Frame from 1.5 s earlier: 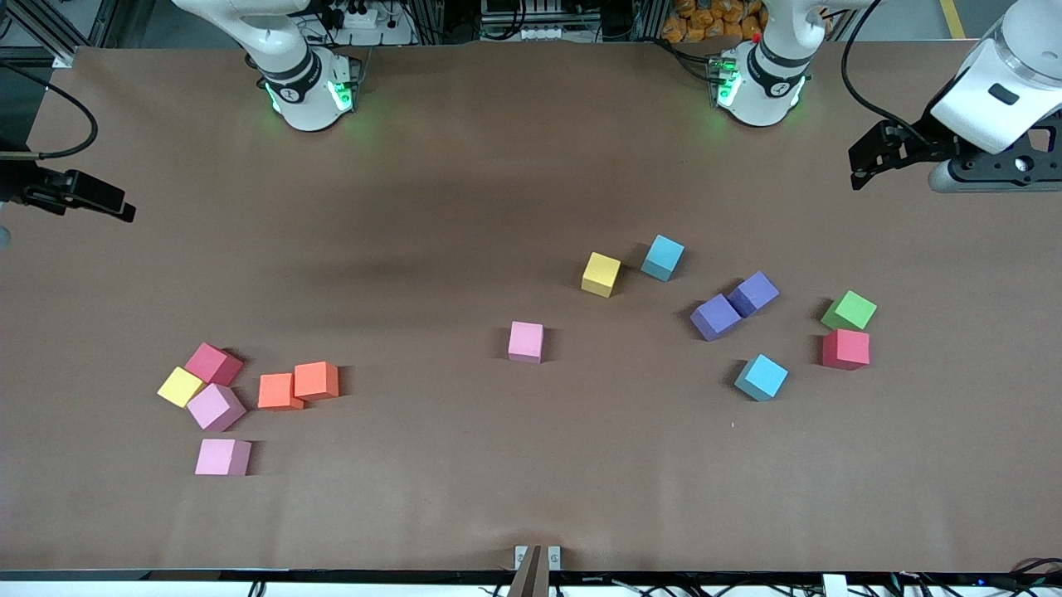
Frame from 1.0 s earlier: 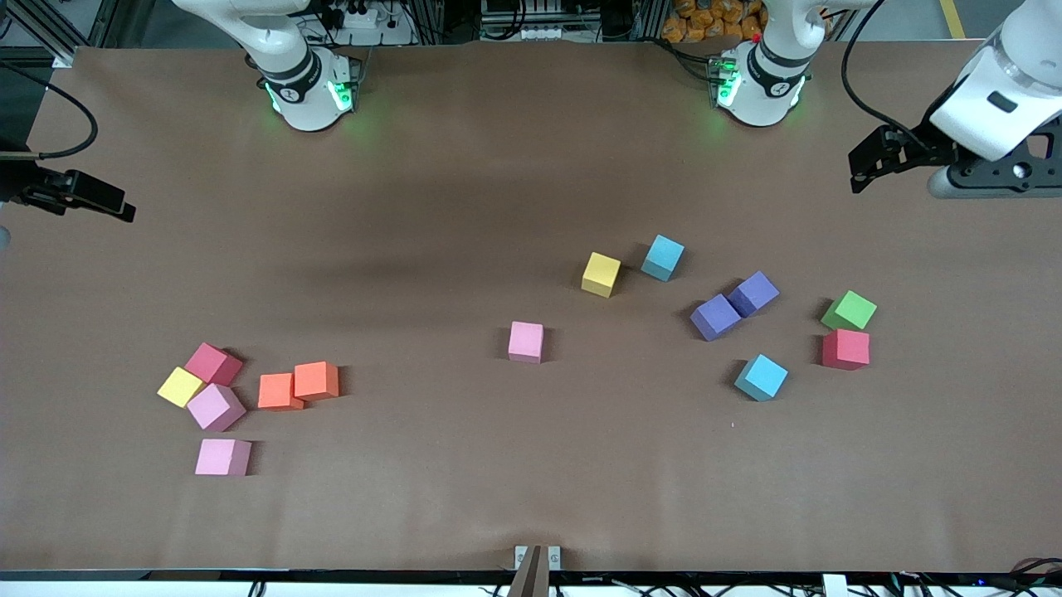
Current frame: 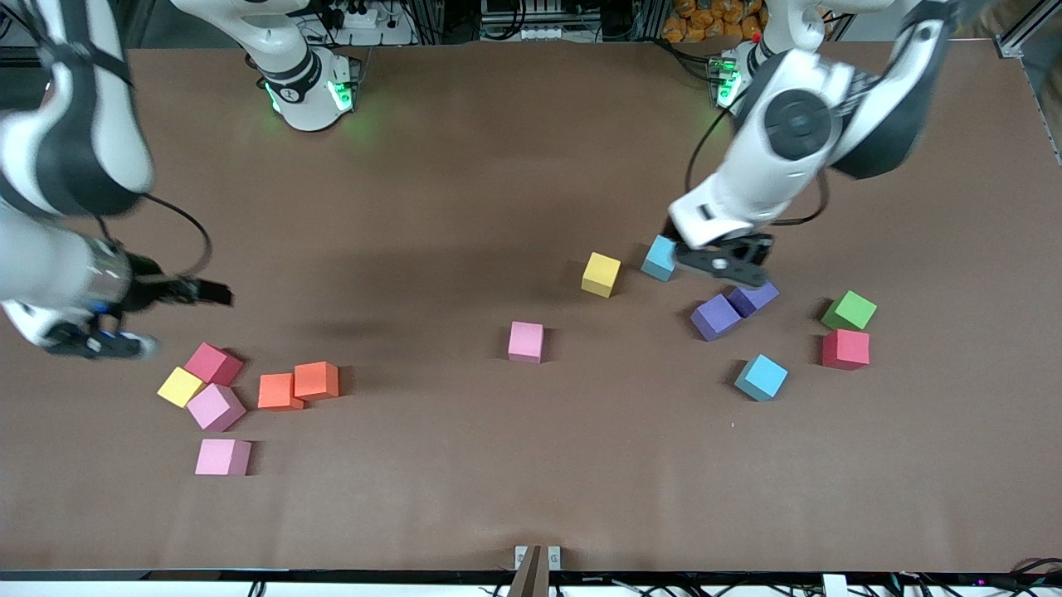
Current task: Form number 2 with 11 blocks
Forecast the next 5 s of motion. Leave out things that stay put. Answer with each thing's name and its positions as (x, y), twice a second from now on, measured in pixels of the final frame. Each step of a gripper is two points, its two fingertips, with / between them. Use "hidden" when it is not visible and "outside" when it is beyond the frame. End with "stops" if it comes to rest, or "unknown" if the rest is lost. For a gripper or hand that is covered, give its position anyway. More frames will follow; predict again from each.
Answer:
yellow block: (601, 274) (601, 274) (601, 274) (601, 274) (601, 274) (591, 261) (561, 220) (535, 184) (524, 162) (518, 150) (518, 149)
orange block: (280, 391) (280, 391) (280, 391) (280, 391) (280, 391) (280, 392) (280, 392) (280, 393) (277, 395) (288, 385) (329, 356)
robot's left gripper: (675, 248)/(728, 265) (611, 247)/(657, 265) (582, 252)/(626, 262) (579, 261)/(622, 271) (581, 265)/(622, 275) (585, 270)/(611, 275) (554, 229)/(581, 227) (515, 172)/(541, 169) (504, 150)/(528, 149) stops
robot's right gripper: (176, 298)/(230, 301) (234, 369)/(280, 368) (243, 395)/(277, 395) (251, 397)/(283, 398) (259, 397)/(292, 399) (255, 399)/(293, 401) (262, 396)/(298, 397) (268, 392)/(300, 390) (268, 396)/(294, 391) (277, 387)/(304, 382) (322, 353)/(351, 351)

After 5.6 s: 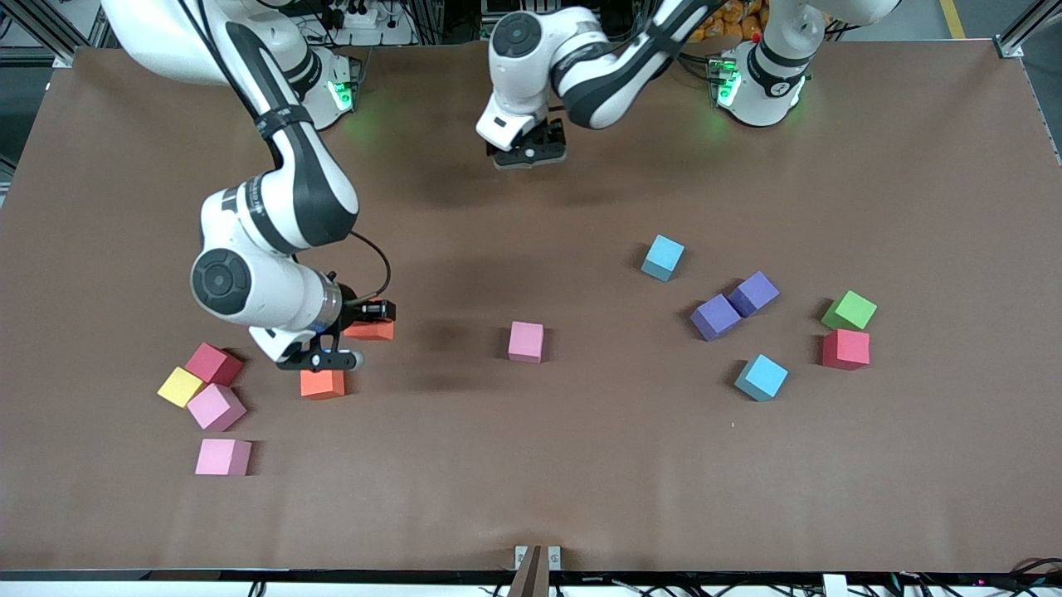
orange block: (370, 322) (425, 269) (481, 216) (492, 177) (473, 147) (471, 149) (475, 158) (480, 153) (481, 152) (485, 152) (496, 158)
robot's left gripper: (504, 160)/(546, 154) (584, 221)/(632, 213) (649, 248)/(696, 254) (656, 244)/(697, 261) (655, 240)/(696, 257) (648, 239)/(687, 257) (644, 240)/(682, 257) (653, 245)/(676, 256) (651, 237)/(672, 247) (659, 221)/(679, 232) (662, 218)/(683, 228)
robot's right gripper: (359, 317)/(388, 316) (393, 276)/(421, 271) (459, 240)/(478, 221) (484, 183)/(489, 159) (470, 157)/(471, 134) (466, 162)/(466, 140) (471, 171)/(471, 149) (478, 166)/(476, 145) (479, 167)/(478, 146) (480, 165)/(479, 144) (485, 180)/(485, 159)

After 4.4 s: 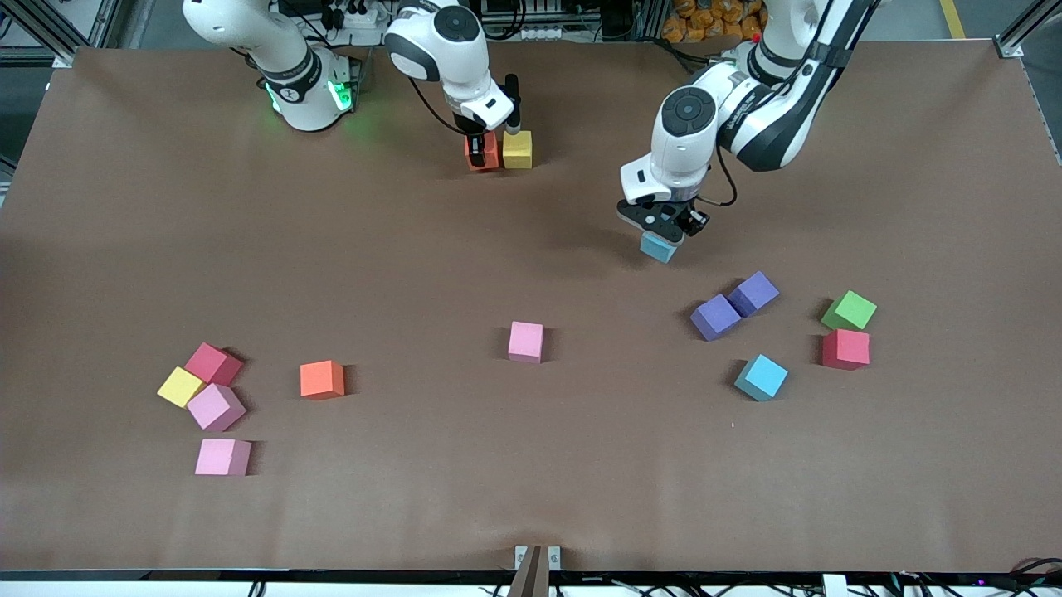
orange block: (483, 151) (494, 157) (505, 164) (541, 159) (548, 154) (556, 149) stops
light blue block: (660, 240) (664, 239) (667, 237) (669, 240) (669, 240) (670, 239) (690, 242) (717, 245) (738, 250) (754, 256) (755, 257)
robot's left gripper: (657, 223)/(677, 234) (662, 217)/(683, 228) (662, 220)/(683, 230) (663, 221)/(684, 232) (665, 221)/(686, 231) (665, 220)/(686, 231) (677, 220)/(700, 230) (709, 222)/(735, 229) (734, 232)/(761, 238) (744, 235)/(772, 241) (744, 236)/(773, 241)
robot's right gripper: (480, 165)/(479, 144) (483, 176)/(483, 155) (503, 179)/(502, 156) (539, 172)/(538, 151) (549, 170)/(549, 149) (554, 161)/(554, 141) (557, 160)/(556, 139) (554, 160)/(554, 139) stops

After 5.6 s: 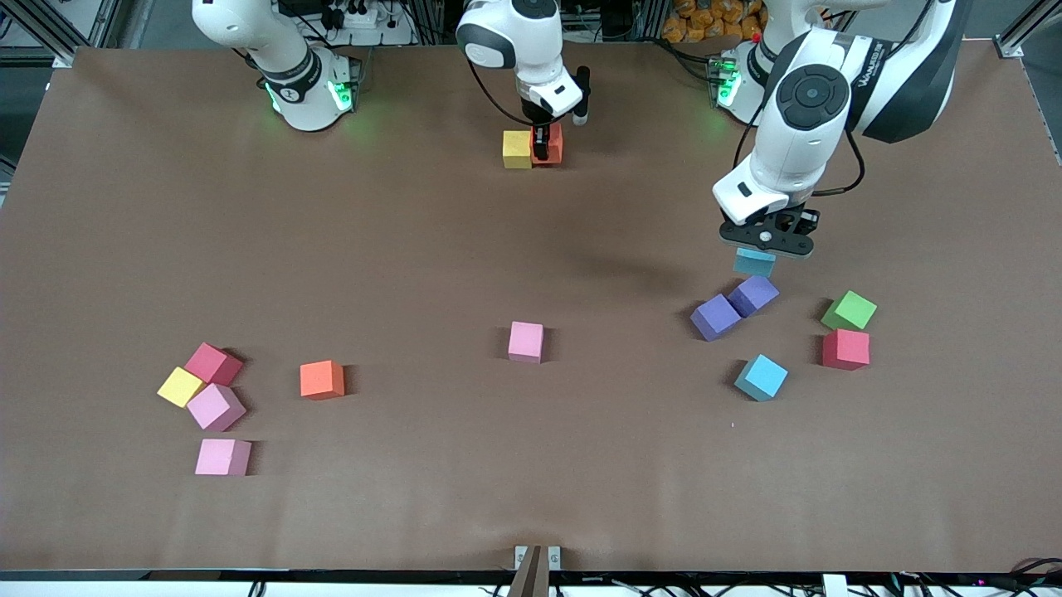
light blue block: (755, 257) (755, 257) (755, 257) (754, 258) (753, 259) (752, 259) (749, 257) (734, 250) (679, 218) (637, 194) (615, 179)
robot's left gripper: (744, 236)/(772, 241) (744, 236)/(772, 241) (744, 236)/(772, 242) (744, 236)/(771, 242) (742, 237)/(770, 243) (742, 237)/(769, 243) (741, 236)/(768, 242) (730, 229)/(755, 240) (678, 199)/(697, 214) (629, 173)/(642, 190) (621, 163)/(629, 181)
robot's right gripper: (543, 158)/(545, 138) (543, 156)/(546, 136) (543, 156)/(546, 136) (544, 157)/(547, 135) (543, 158)/(547, 133) (542, 160)/(547, 128) (526, 140)/(537, 105) (451, 209)/(482, 174) (307, 299)/(356, 277) (279, 382)/(327, 371) (287, 406)/(334, 396)

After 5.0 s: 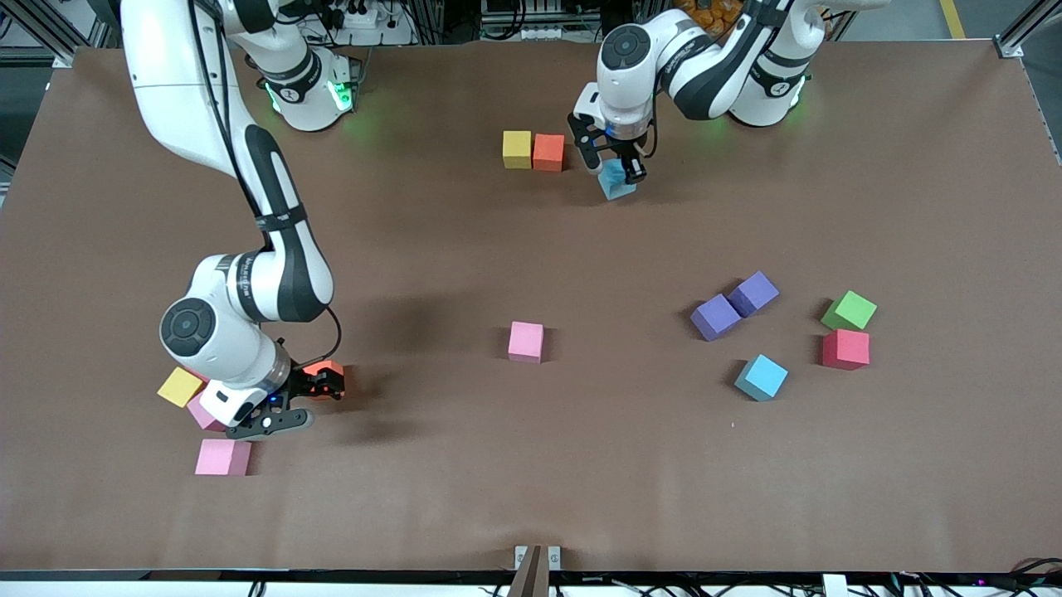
orange block: (322, 380) (323, 380) (325, 380) (329, 385) (335, 389) (355, 384) (376, 360) (395, 331) (416, 301) (435, 283) (454, 269)
light blue block: (616, 179) (605, 170) (594, 160) (582, 150) stops
robot's left gripper: (621, 163)/(629, 181) (603, 152)/(606, 170) (600, 146)/(602, 165) (587, 137)/(589, 156) (584, 134)/(586, 153) (582, 138)/(583, 156) (585, 145)/(585, 163) (584, 148)/(583, 166) (580, 134)/(581, 168) (576, 137)/(579, 173) (578, 140)/(583, 176)
robot's right gripper: (288, 406)/(335, 396) (290, 396)/(336, 386) (304, 385)/(345, 375) (314, 389)/(341, 382) (318, 396)/(346, 389) (344, 387)/(372, 382) (364, 361)/(394, 358) (390, 328)/(421, 328) (399, 301)/(429, 302) (432, 274)/(461, 278) (441, 264)/(470, 268)

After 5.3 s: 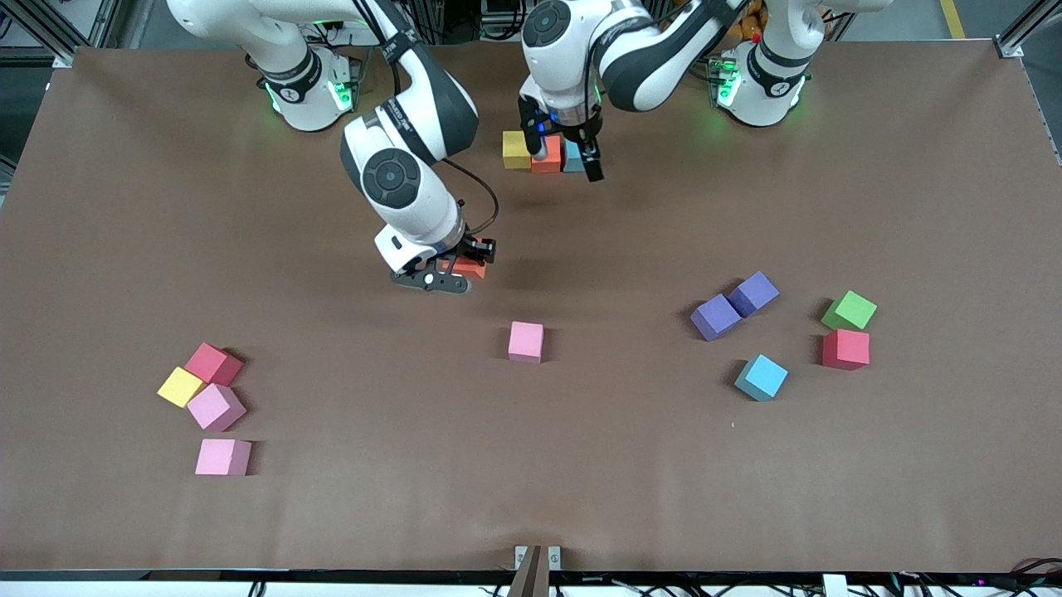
orange block: (463, 262) (506, 233) (548, 205) (572, 202) (576, 194) (577, 189) (578, 185) stops
robot's left gripper: (587, 140)/(597, 178) (674, 204)/(705, 244) (819, 255)/(863, 292) (811, 279)/(856, 312) (735, 287)/(775, 319) (699, 284)/(736, 313) (702, 290)/(737, 320) (703, 293)/(736, 323) (703, 298)/(736, 328) (704, 301)/(733, 329) (701, 310)/(724, 327)
robot's right gripper: (453, 257)/(482, 261) (490, 239)/(518, 241) (534, 204)/(561, 204) (560, 201)/(585, 201) (564, 193)/(589, 193) (564, 187)/(589, 187) (565, 182)/(590, 183) (566, 180)/(590, 180) (558, 178)/(597, 179) (556, 199)/(597, 201) (506, 275)/(551, 278)

